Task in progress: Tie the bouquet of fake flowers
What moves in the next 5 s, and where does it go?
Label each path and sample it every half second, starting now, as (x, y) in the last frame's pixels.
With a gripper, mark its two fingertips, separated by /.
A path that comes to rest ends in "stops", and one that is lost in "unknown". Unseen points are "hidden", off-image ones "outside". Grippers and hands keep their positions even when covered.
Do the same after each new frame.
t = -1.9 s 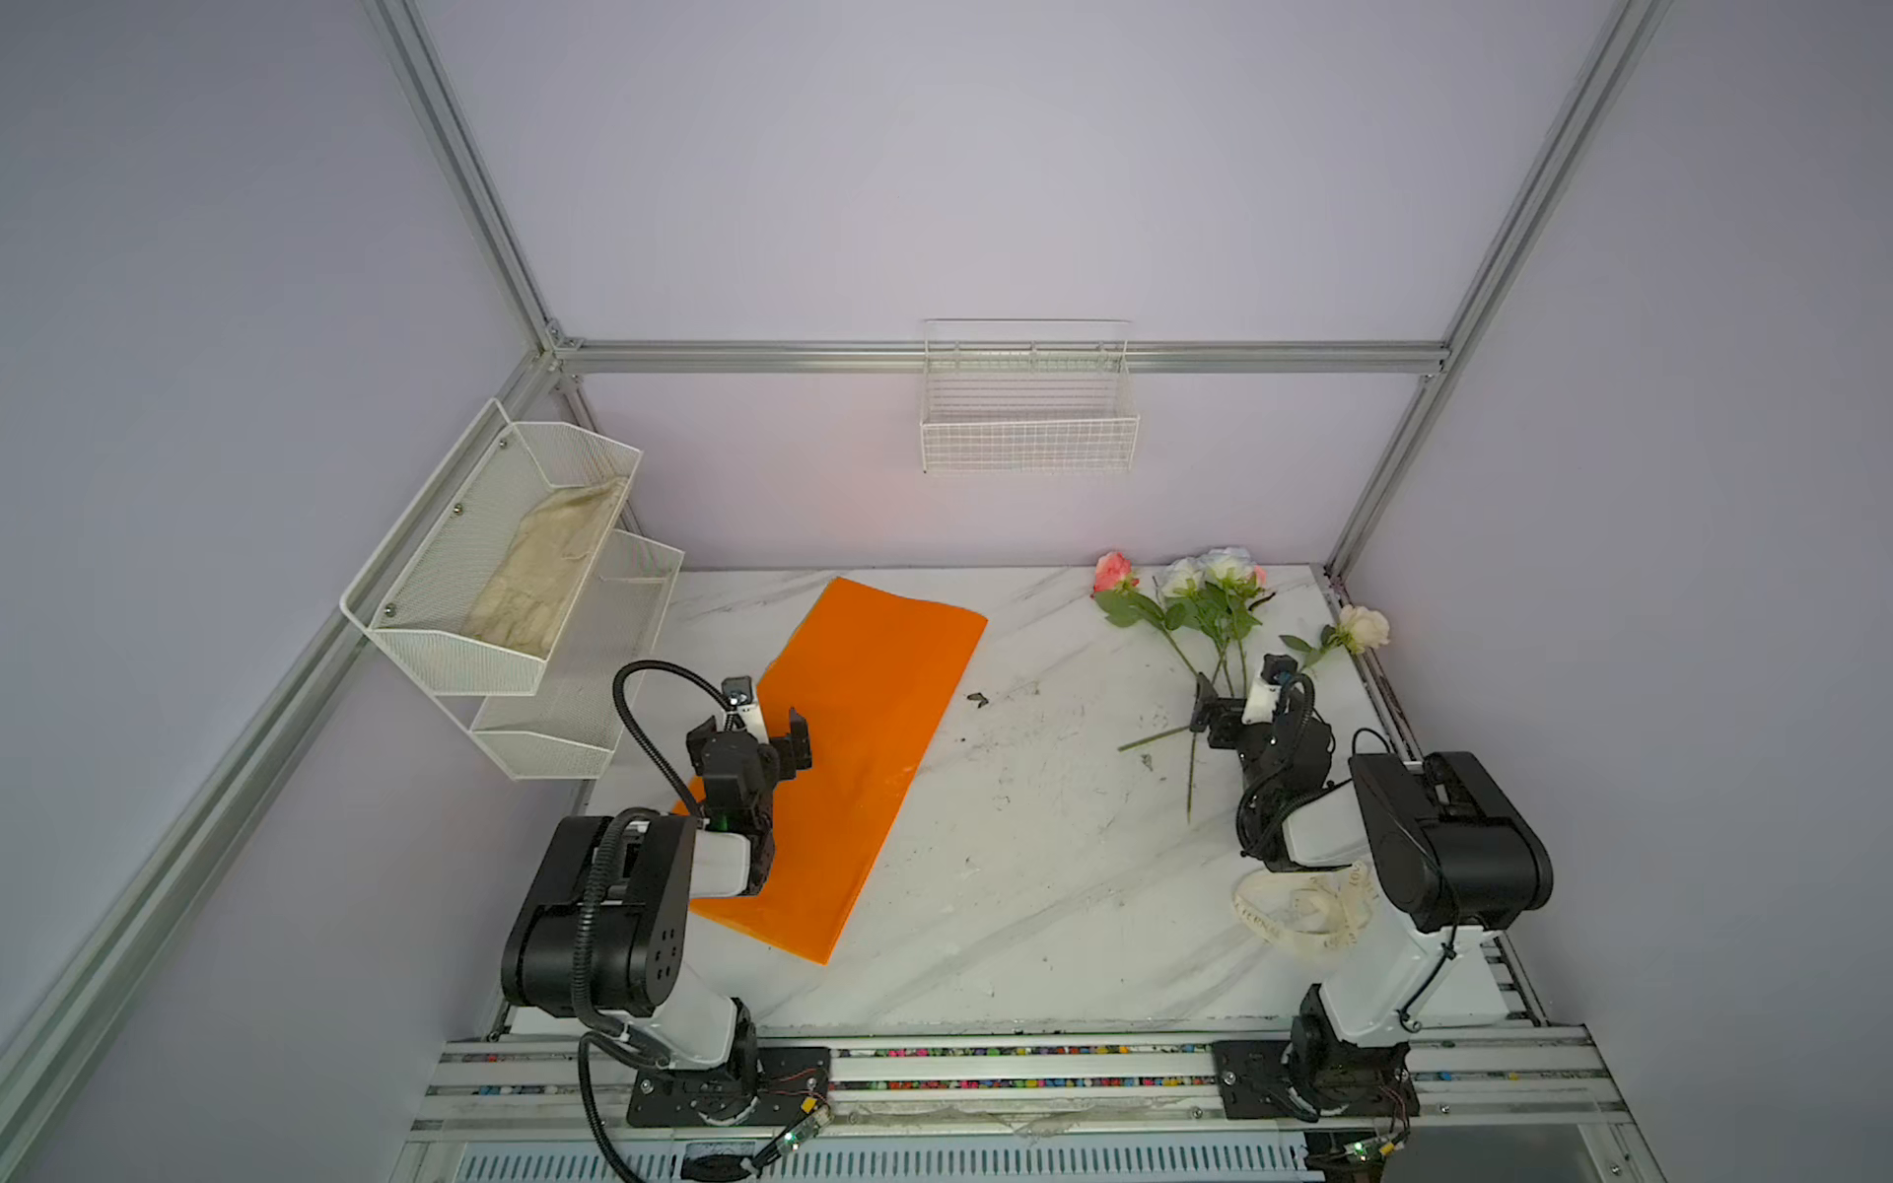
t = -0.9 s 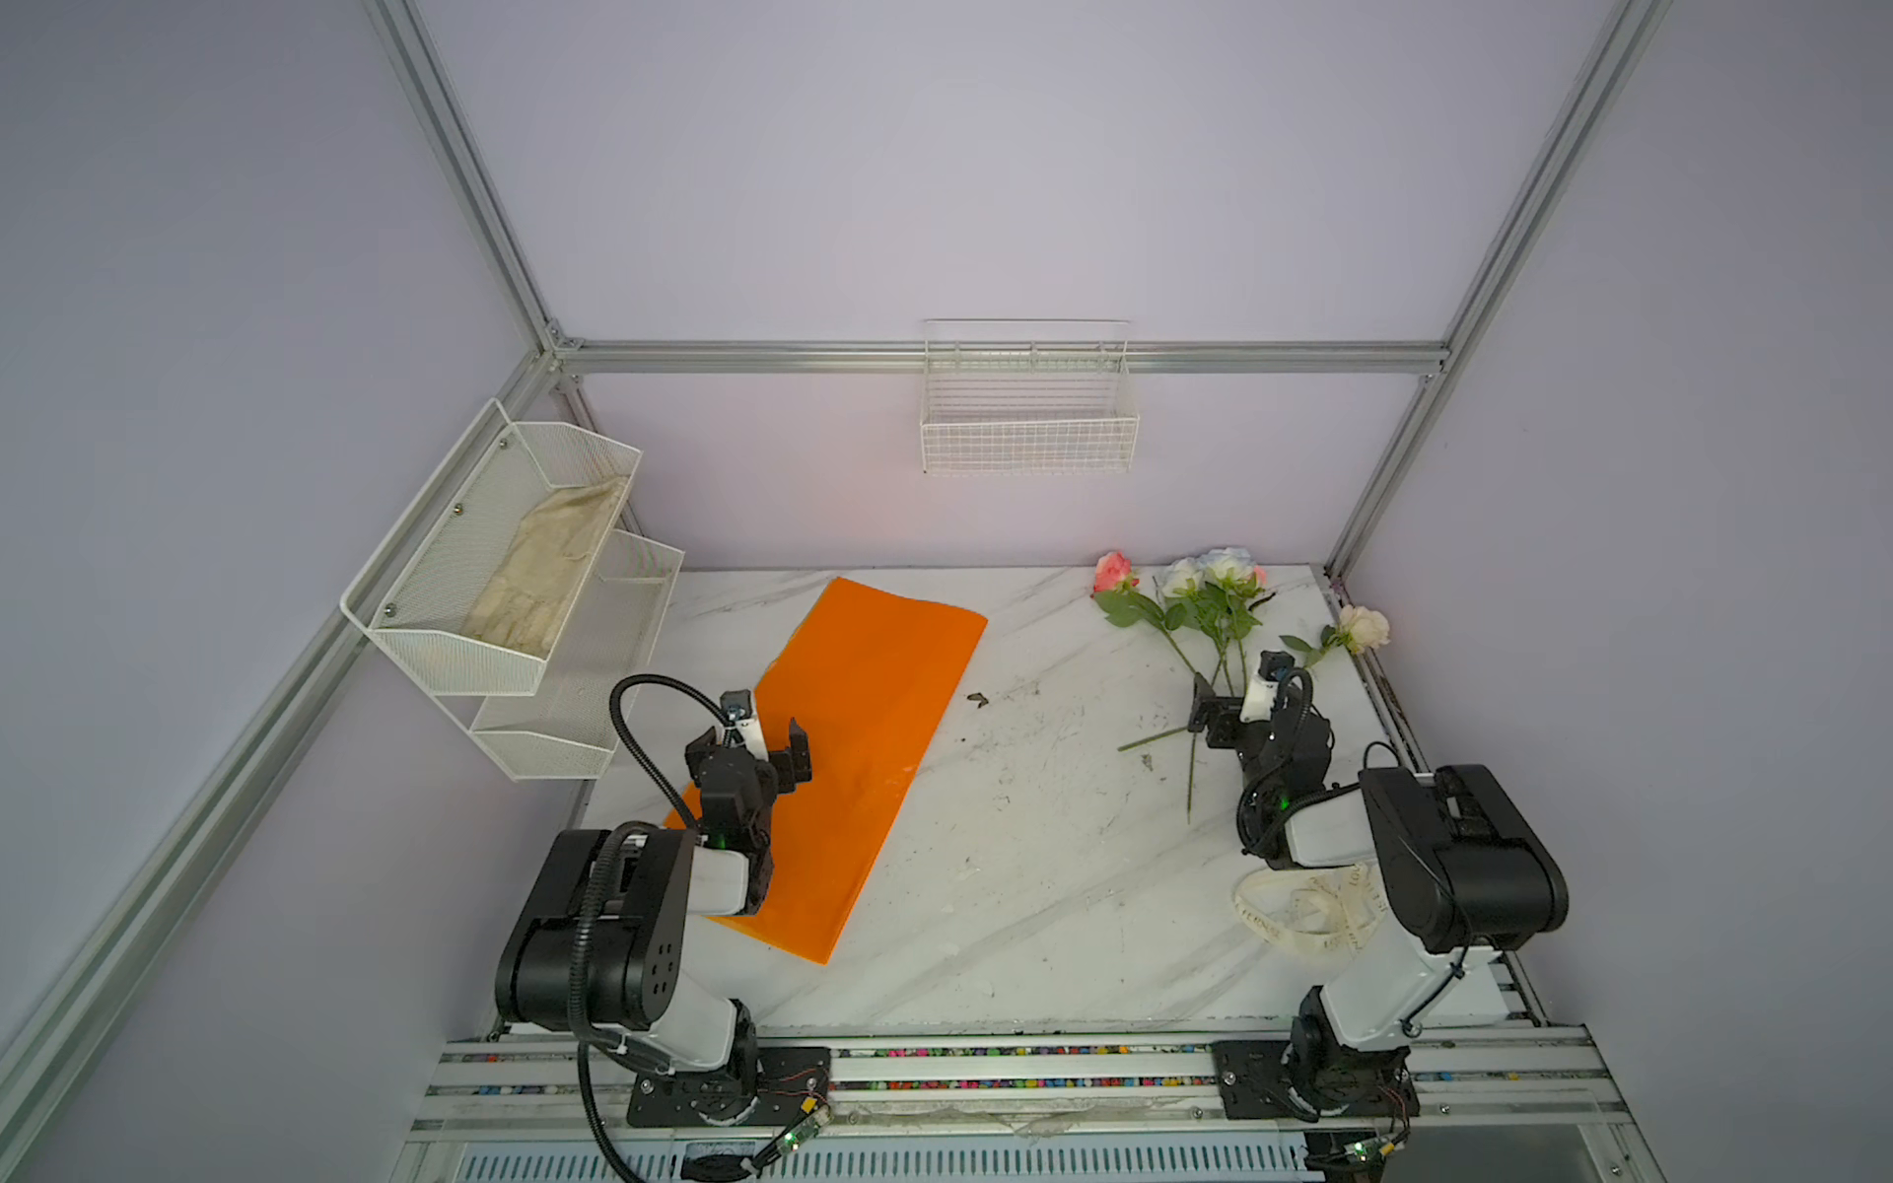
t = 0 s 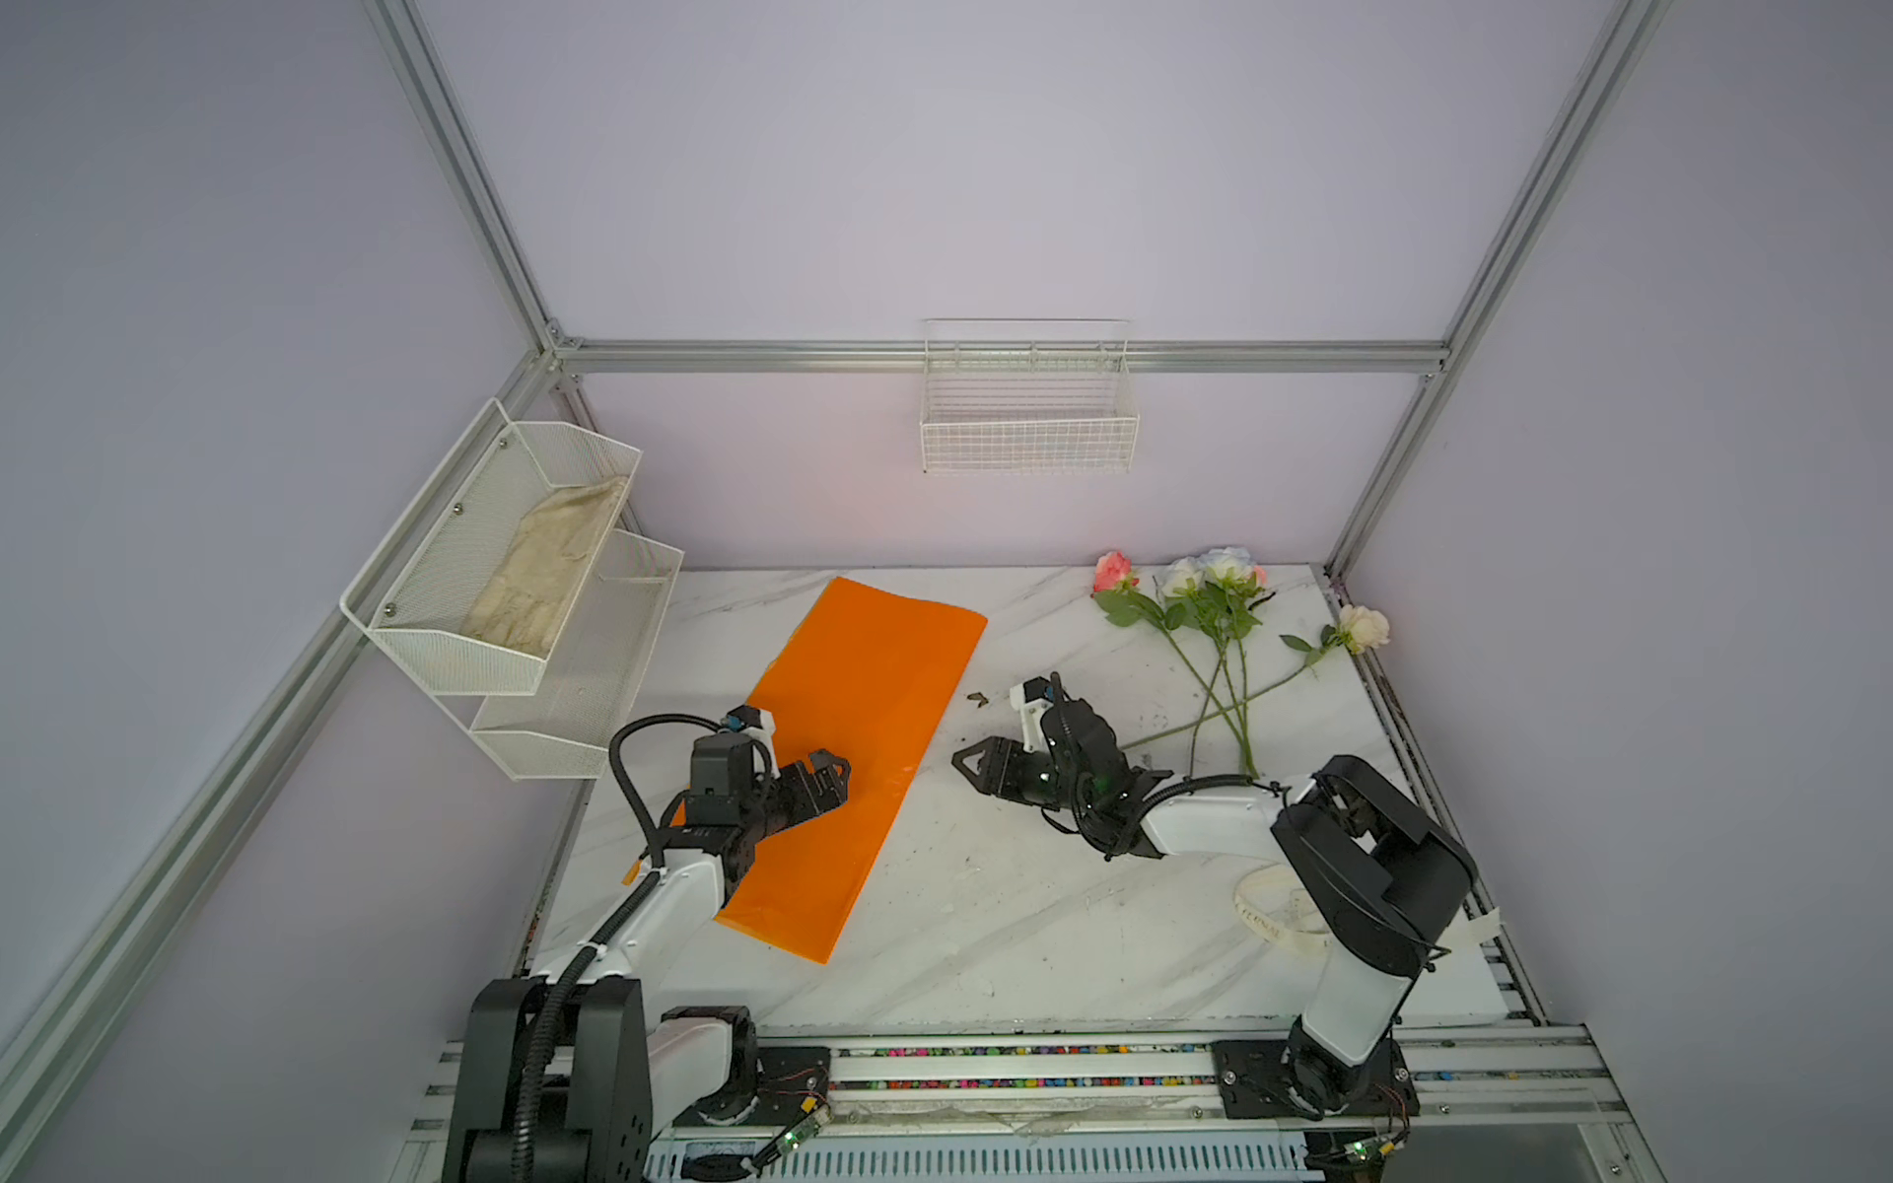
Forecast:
orange wrapping paper: (822, 757) (822, 757) (819, 760) (852, 781) (899, 791) (938, 799) stops
robot's left gripper: (790, 793)/(847, 767) (810, 814)/(860, 782) (823, 842)/(873, 811) (813, 844)/(868, 814) (807, 858)/(866, 825) (811, 856)/(869, 824) (817, 853)/(874, 821) (819, 855)/(875, 823) (832, 839)/(879, 809) stops
robot's right gripper: (955, 758)/(977, 765) (907, 768)/(925, 778) (892, 751)/(905, 762) (939, 769)/(940, 770) (1018, 745)/(1018, 745) (1008, 740)/(1033, 730) (1123, 732)/(1160, 736) (1184, 738)/(1220, 748) (1087, 750)/(1112, 752) (1049, 775)/(1072, 777) (1036, 793)/(1060, 795)

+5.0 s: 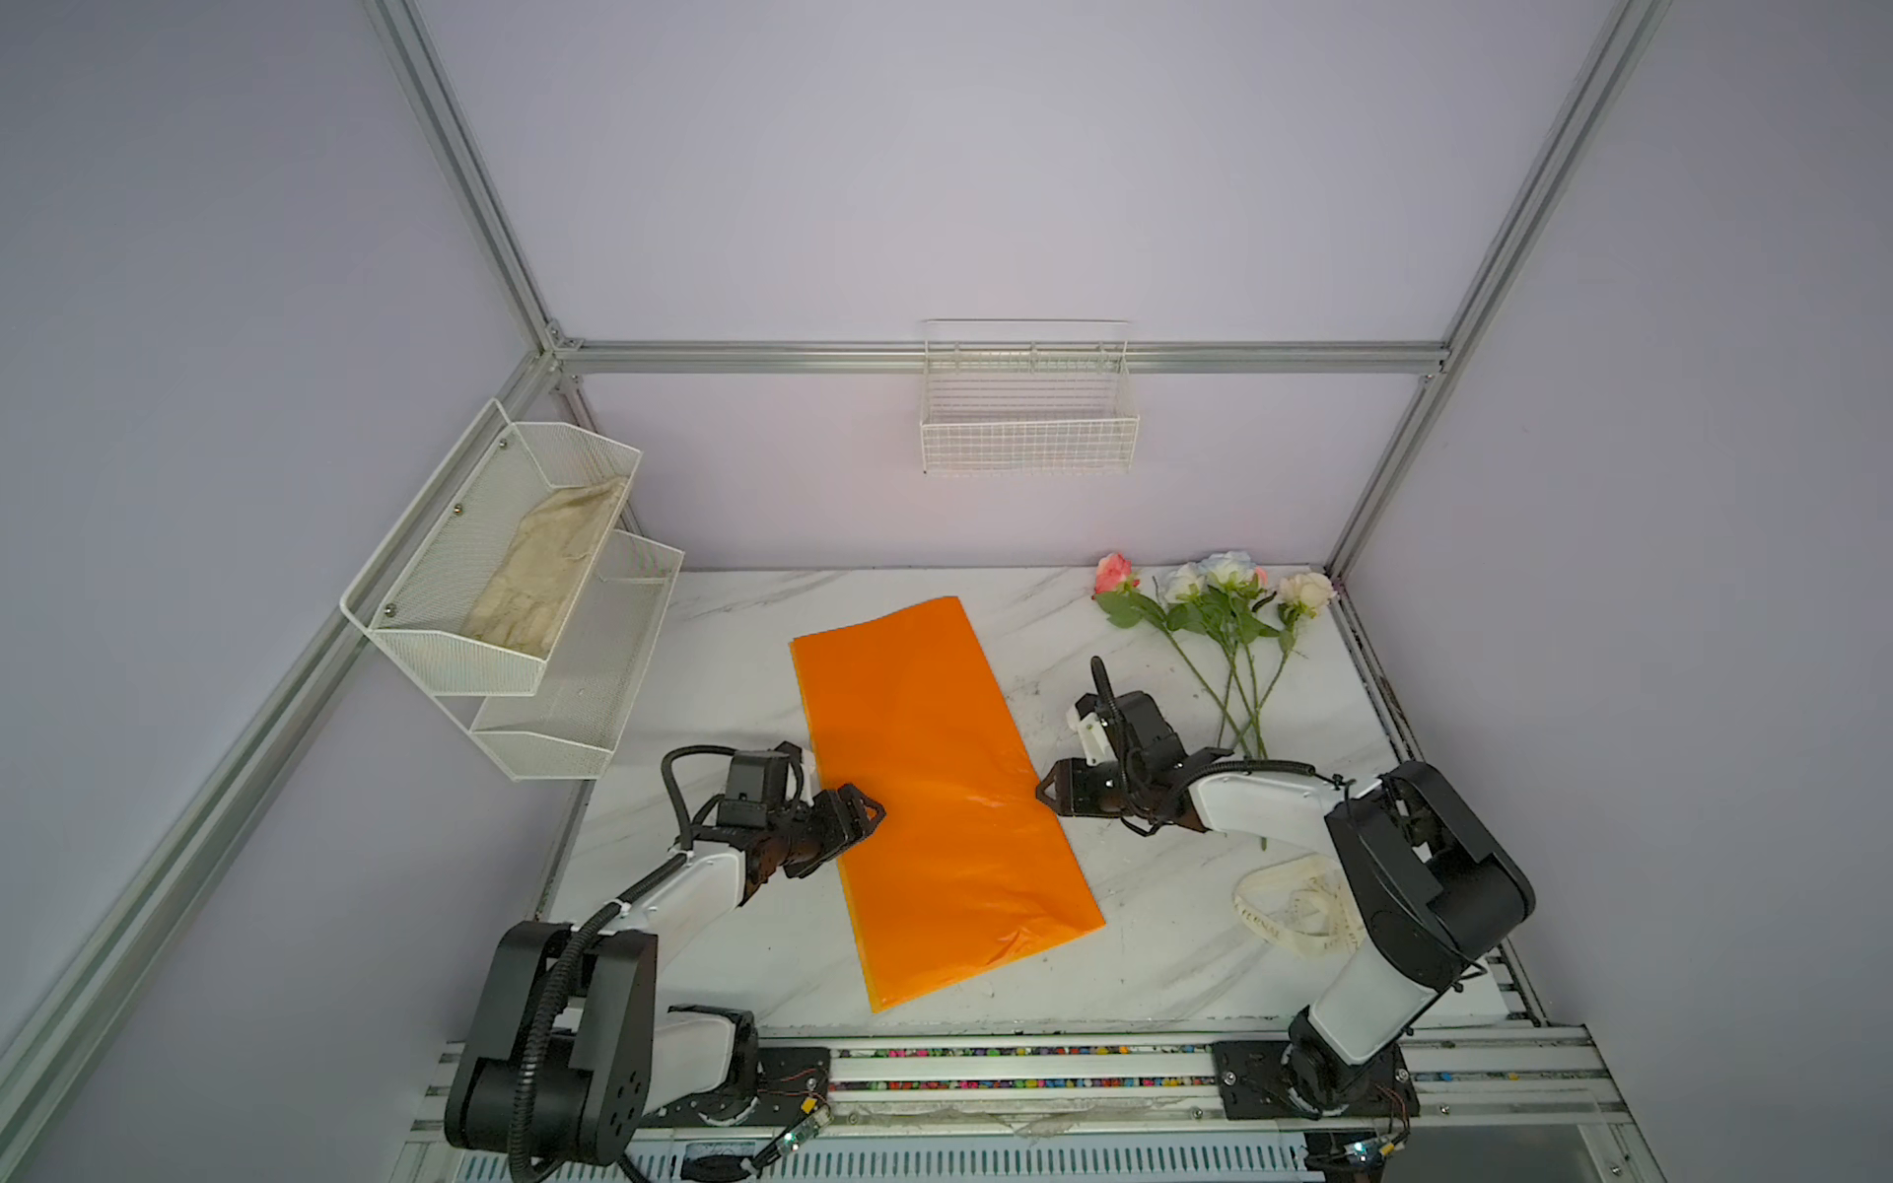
orange wrapping paper: (938, 799) (939, 797) (942, 794) (941, 793) (941, 793) (932, 796) (950, 810) (1025, 808) (987, 810) (979, 803) (973, 782)
robot's left gripper: (844, 840)/(883, 813) (864, 835)/(892, 808) (883, 816)/(887, 811) (885, 795)/(885, 794) (885, 787)/(885, 787) (883, 788)/(885, 786) (866, 776)/(899, 754) (902, 810)/(946, 799) (882, 743)/(917, 742) (947, 804)/(965, 808) (938, 837)/(947, 836)
robot's right gripper: (1036, 793)/(1060, 795) (1026, 797)/(1049, 798) (1025, 789)/(1051, 790) (952, 865)/(973, 823) (924, 953)/(937, 892) (954, 881)/(957, 875) (1022, 783)/(1023, 782) (1077, 741)/(1078, 741) (1073, 743)/(1073, 743) (1087, 718)/(1087, 718) (1140, 699)/(1140, 699)

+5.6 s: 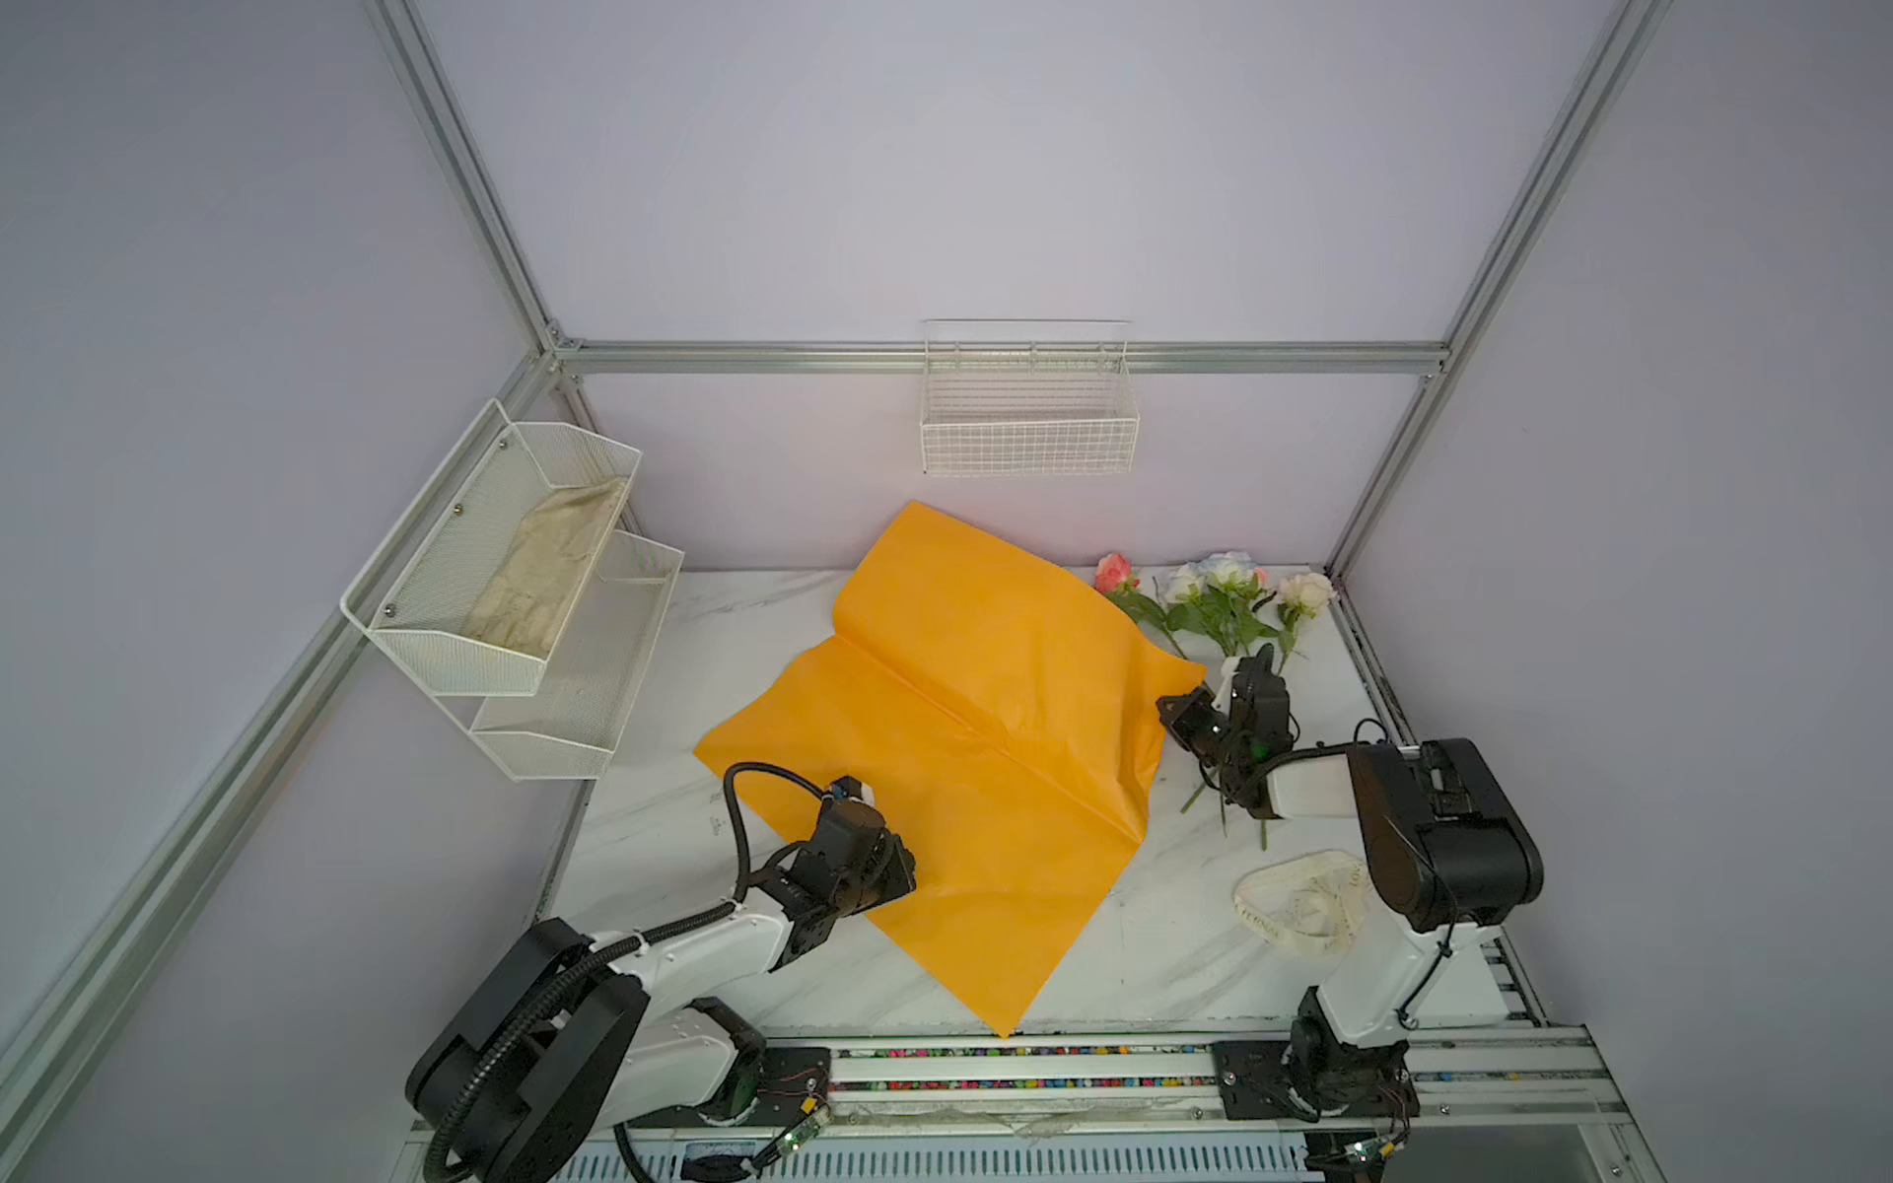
orange wrapping paper: (964, 754) (941, 778) (932, 781) (942, 785) (951, 789) stops
white rose: (1213, 668) (1213, 668) (1213, 668) (1213, 668) (1213, 668) (1213, 668) (1213, 668) (1215, 668) (1225, 649) (1149, 610) (937, 674)
robot's left gripper: (903, 864)/(912, 861) (879, 839)/(903, 832) (893, 799)/(918, 792) (902, 804)/(926, 797) (920, 813)/(942, 805) (911, 809)/(945, 797) (866, 757)/(927, 742) (841, 753)/(907, 737) (835, 762)/(902, 746) (780, 780)/(851, 751) (744, 794)/(816, 759)
robot's right gripper: (1159, 701)/(1159, 701) (1139, 709)/(1143, 712) (1154, 677)/(1179, 692) (1031, 745)/(1043, 749) (1074, 761)/(1082, 765) (1092, 729)/(1110, 738) (1238, 672)/(1251, 679) (1235, 687)/(1246, 689) (1249, 670)/(1251, 671) (1135, 639)/(1137, 639) (933, 705)/(934, 706)

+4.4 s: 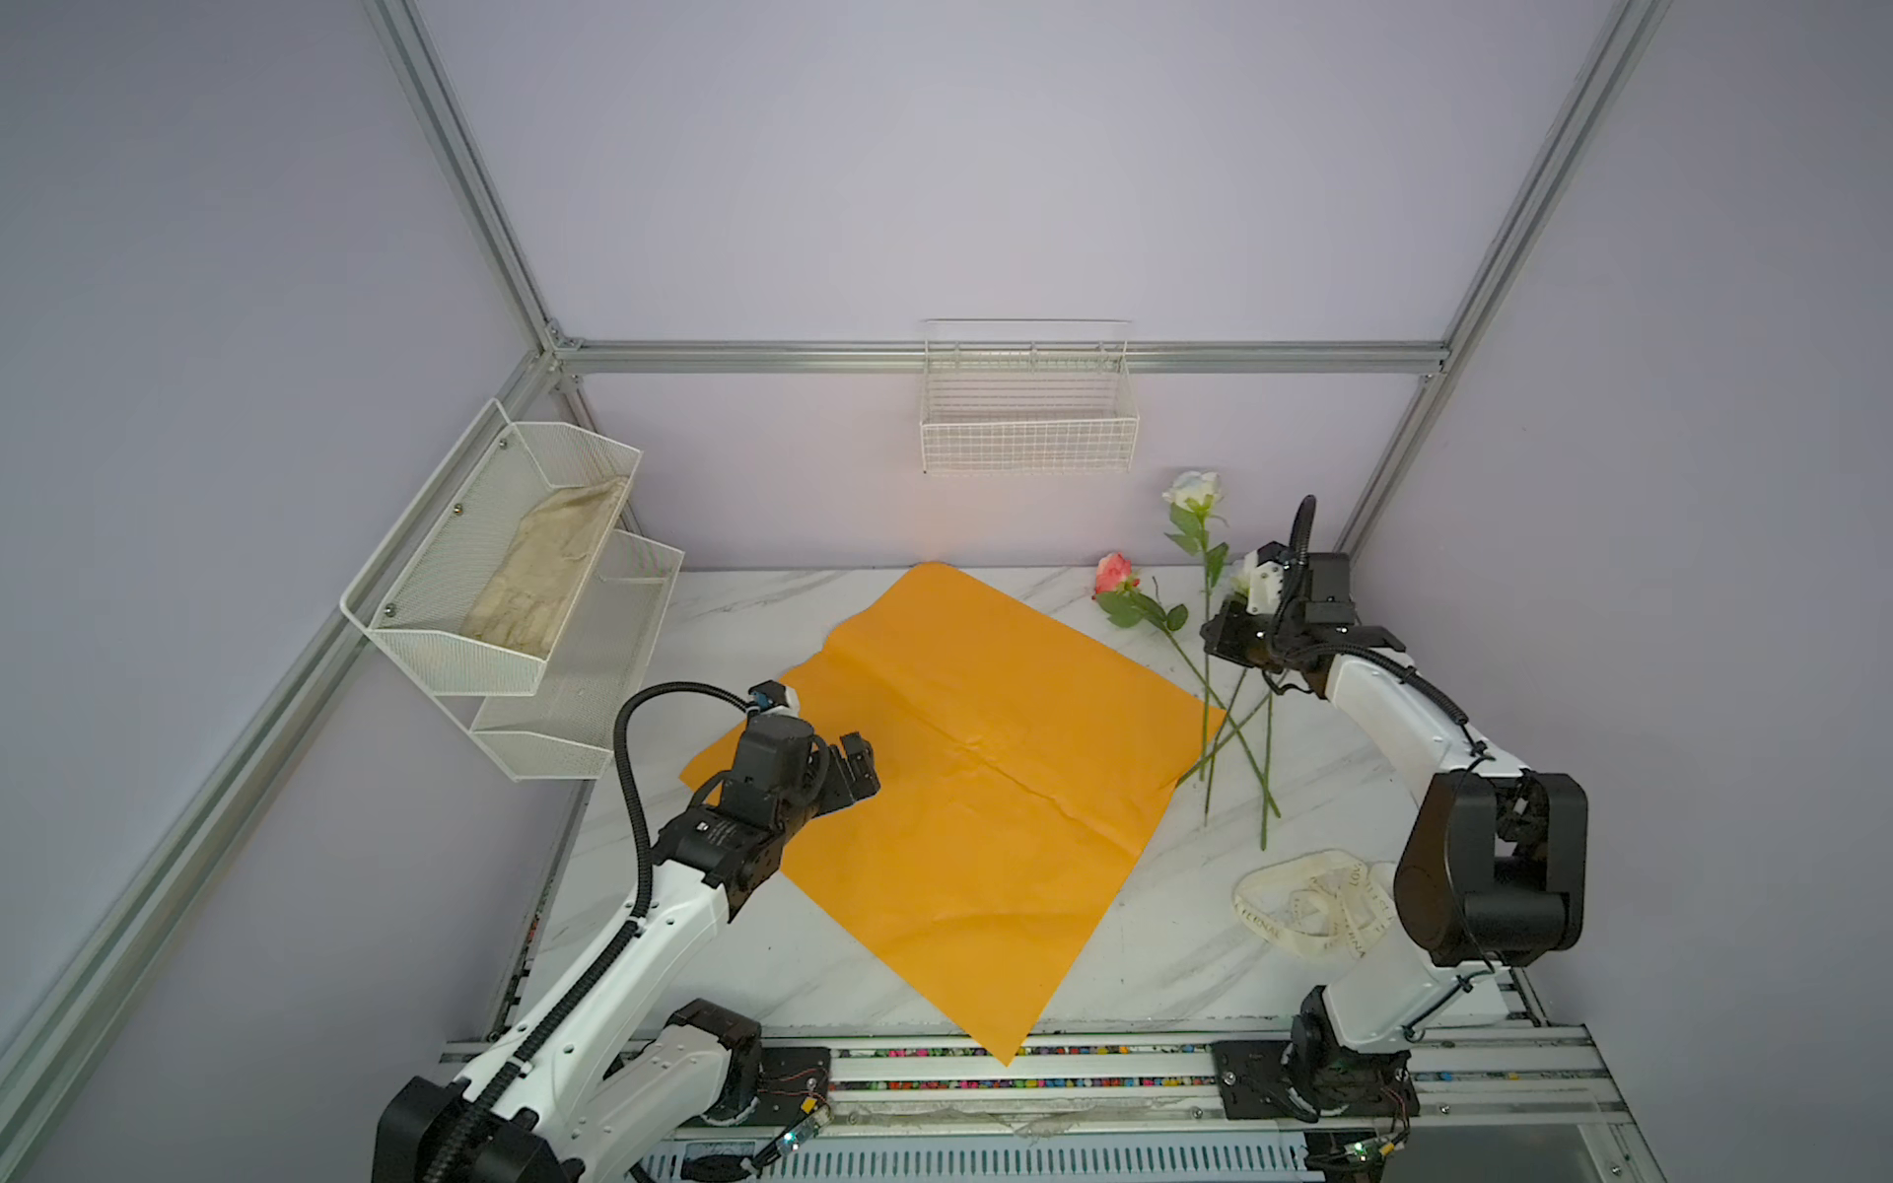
white rose: (1201, 594) (941, 671) (921, 684) stops
robot's left gripper: (797, 774)/(867, 749) (746, 793)/(818, 758) (738, 797)/(811, 761) (744, 798)/(816, 763) (835, 772)/(896, 751) (910, 795)/(970, 784) stops
robot's right gripper: (1195, 630)/(1197, 631) (947, 700)/(949, 701) (922, 718)/(924, 719) (911, 728)/(923, 730) (1057, 647)/(1081, 654) (1270, 684)/(1287, 695) (1256, 688)/(1268, 695) (1252, 692)/(1263, 699) (1255, 700)/(1268, 709) (1248, 704)/(1255, 710) (1288, 686)/(1291, 687)

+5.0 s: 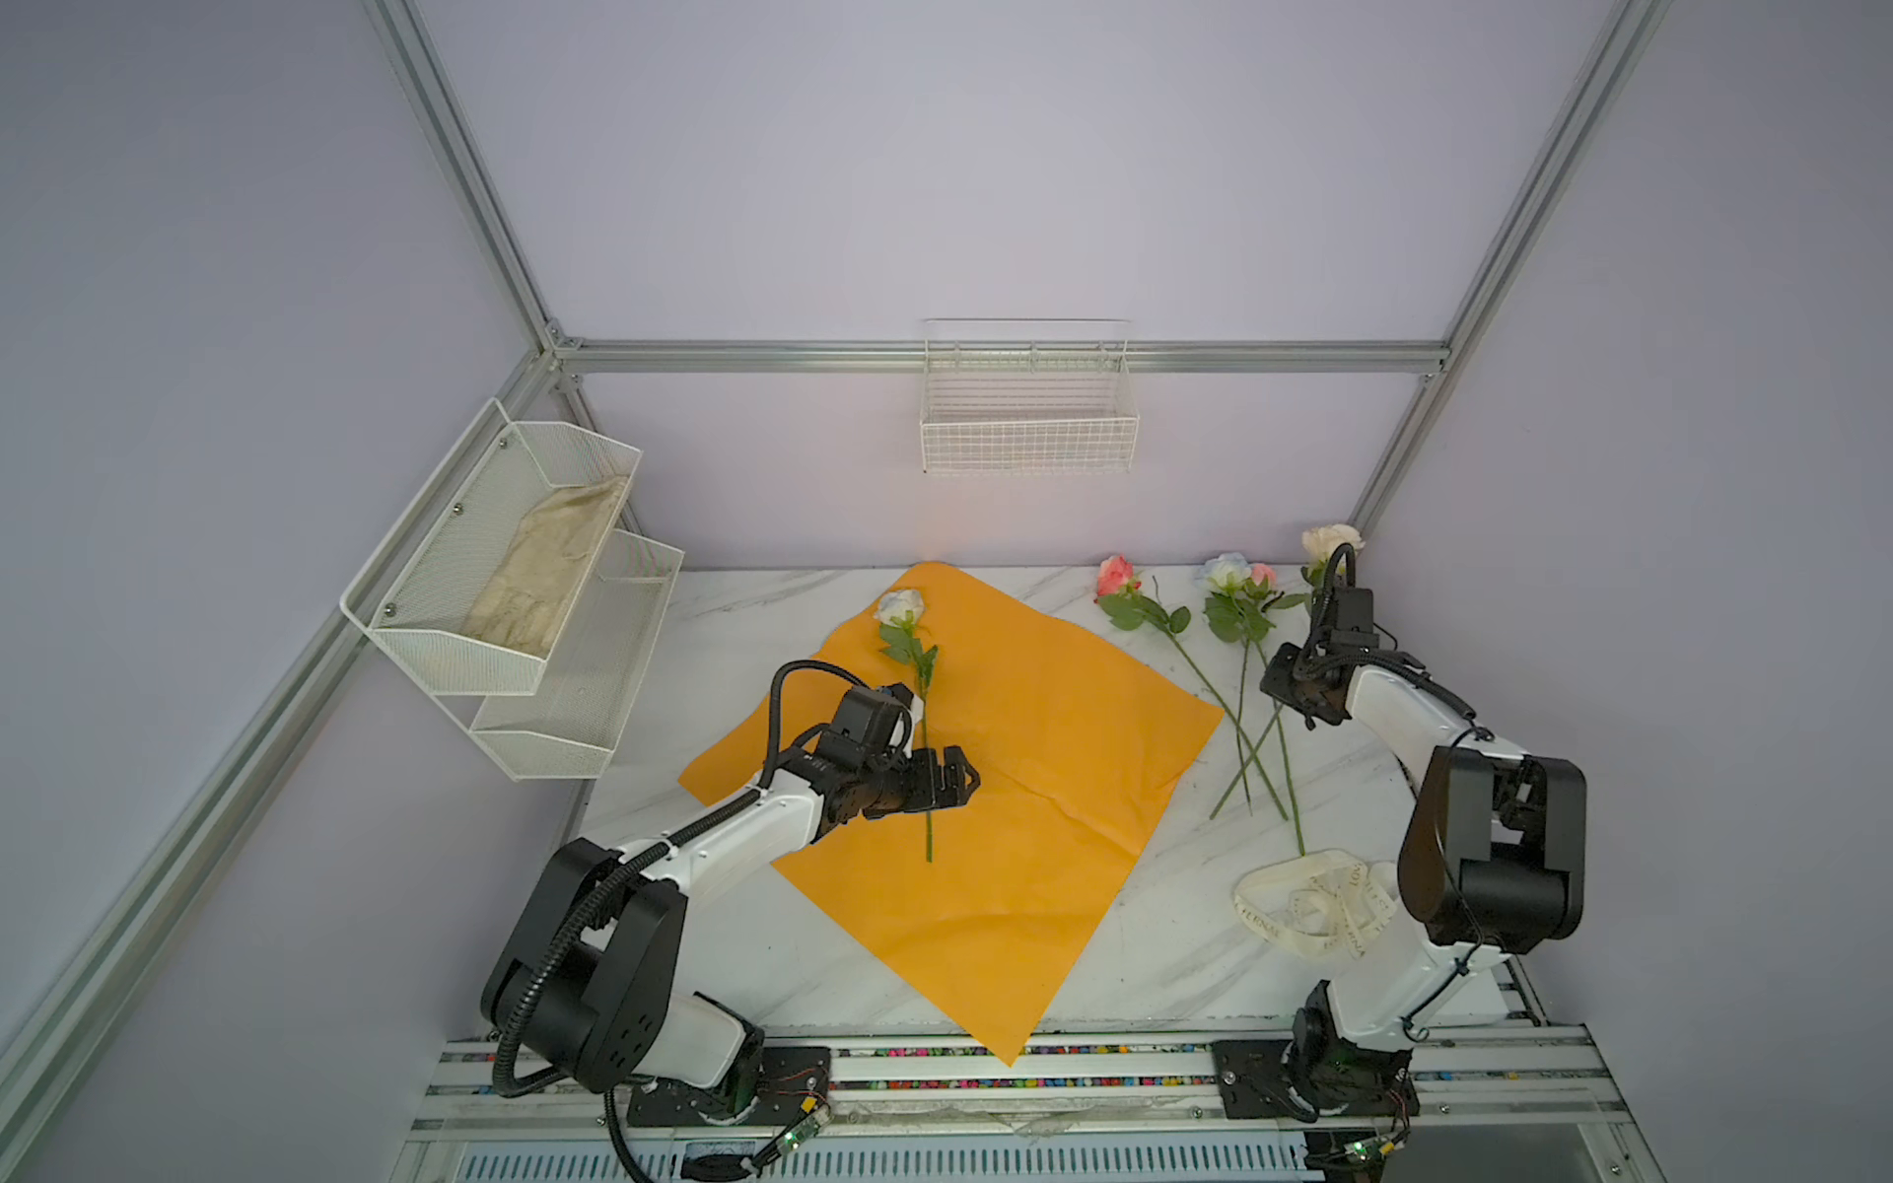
cream rose: (1293, 648) (1260, 600) (1049, 647) (966, 679) (977, 690) stops
bluish-white rose: (1260, 677) (1260, 677) (1260, 677) (1260, 677) (1260, 677) (1260, 677) (1262, 661) (1265, 640) (1268, 619) (1099, 639) (974, 668)
robot's left gripper: (917, 792)/(977, 781) (888, 764)/(953, 752) (755, 777)/(827, 743) (761, 795)/(832, 760) (776, 795)/(846, 763) (864, 766)/(924, 748) (947, 790)/(1006, 781) (961, 785)/(1018, 777) (981, 772)/(1038, 766) (847, 735)/(915, 712) (787, 779)/(854, 745)
robot's right gripper: (1288, 686)/(1291, 687) (1248, 651)/(1250, 652) (999, 705)/(1000, 705) (969, 715)/(971, 716) (980, 724)/(992, 726) (1136, 645)/(1162, 654) (1253, 691)/(1276, 702) (1262, 697)/(1278, 702) (1275, 668)/(1278, 668) (1126, 651)/(1128, 652) (960, 698)/(962, 698)

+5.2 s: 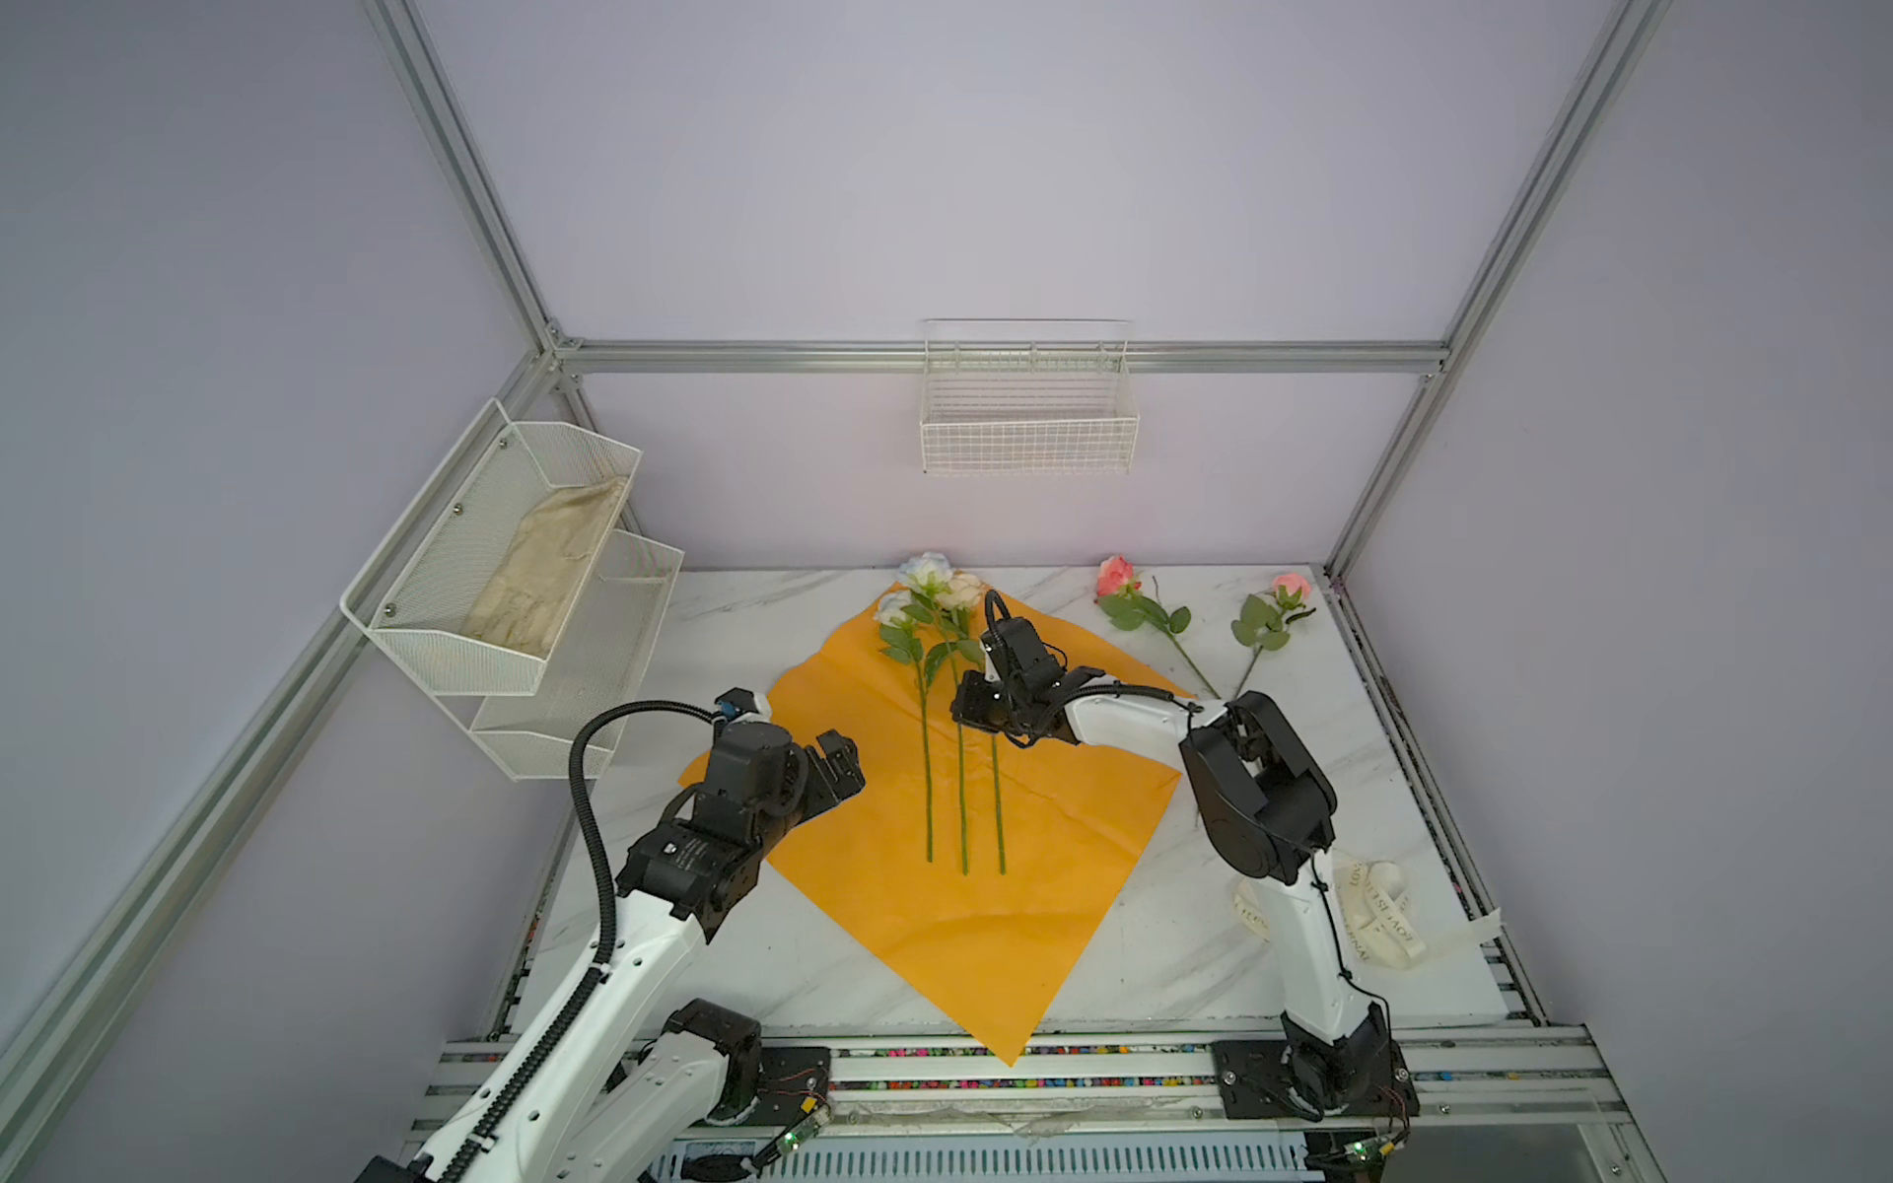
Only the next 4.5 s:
light pink rose: (1248, 671) (1248, 671) (1248, 671) (1248, 671) (1251, 671) (1095, 667) (974, 684) stops
robot's left gripper: (786, 782)/(853, 747) (849, 772)/(908, 744) (970, 775)/(1029, 762) (1057, 756)/(1114, 749) (1064, 746)/(1125, 745) (912, 731)/(982, 723) (807, 766)/(876, 740) (872, 782)/(935, 762) (1003, 771)/(1062, 765) (1060, 766)/(1117, 761)
robot's right gripper: (950, 708)/(952, 709) (982, 681)/(1001, 686) (1223, 675)/(1242, 686) (1236, 683)/(1254, 691) (1252, 684)/(1253, 684) (1085, 647)/(1086, 648) (969, 700)/(970, 700) (1020, 683)/(1035, 688) (1196, 676)/(1216, 681) (1188, 672)/(1208, 674)

